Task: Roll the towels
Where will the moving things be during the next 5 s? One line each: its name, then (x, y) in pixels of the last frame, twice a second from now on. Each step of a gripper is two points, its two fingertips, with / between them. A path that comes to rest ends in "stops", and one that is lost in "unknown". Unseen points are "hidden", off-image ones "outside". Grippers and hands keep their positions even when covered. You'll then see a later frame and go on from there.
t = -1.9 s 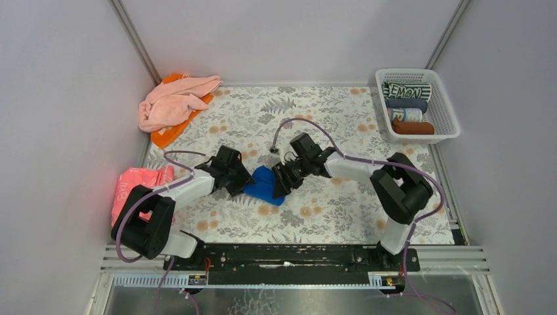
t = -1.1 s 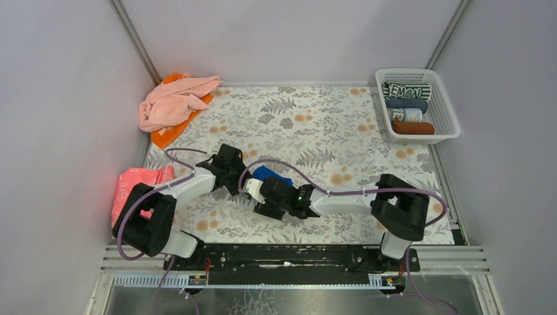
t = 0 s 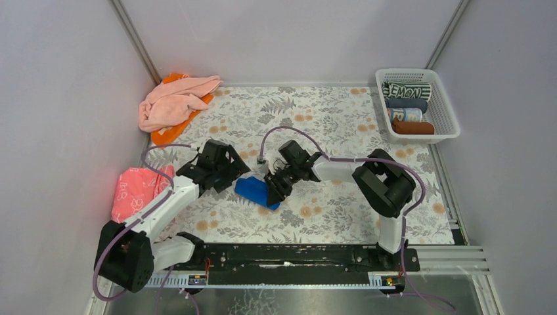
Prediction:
robot's left gripper: (231, 182)/(248, 169) (235, 196)/(252, 182) (242, 194)/(254, 185) (245, 191)/(255, 185) (245, 191)/(256, 184) (245, 190)/(257, 184) (246, 190)/(257, 184) (244, 190)/(260, 182) (243, 194)/(260, 183) (250, 192)/(261, 185) (245, 193)/(260, 183)
robot's right gripper: (268, 205)/(270, 201) (271, 206)/(272, 205) (271, 205)/(273, 205) (272, 196)/(282, 187) (265, 210)/(273, 189) (264, 211)/(271, 190) (266, 209)/(273, 190) (268, 208)/(273, 197) stops

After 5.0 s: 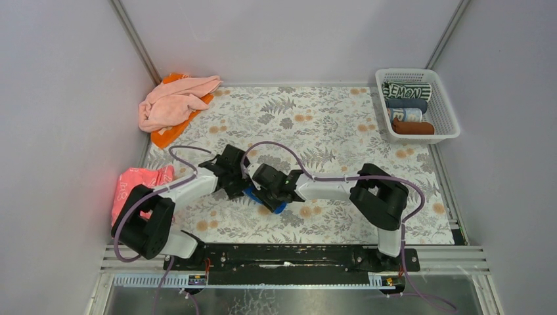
blue towel: (266, 197) (302, 187) (361, 144) (421, 121) (416, 123) (412, 120) (413, 120) (413, 116) (404, 116) stops
robot's left gripper: (243, 193)/(259, 182) (209, 155)/(229, 140) (199, 150)/(222, 138) (200, 151)/(224, 141) (197, 153)/(222, 143) (196, 155)/(221, 145) stops
robot's right gripper: (269, 206)/(274, 199) (299, 199)/(306, 193) (363, 147)/(372, 148) (426, 119)/(435, 124) (415, 125)/(422, 131) (407, 119)/(412, 125) (412, 122)/(417, 128) (412, 115)/(417, 122) (398, 116)/(401, 124) (398, 114)/(400, 123) (398, 107)/(404, 128)

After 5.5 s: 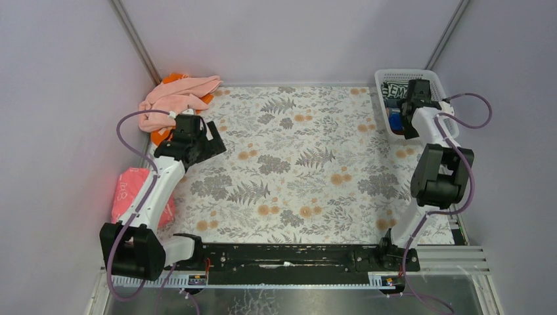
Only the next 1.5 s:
robot's left gripper: (197, 158)/(222, 148) (192, 154)/(217, 142) (186, 164)/(210, 153) (185, 167)/(209, 157)
robot's right gripper: (403, 111)/(409, 133) (409, 128)/(426, 149) (388, 154)/(413, 163) (387, 155)/(412, 164)

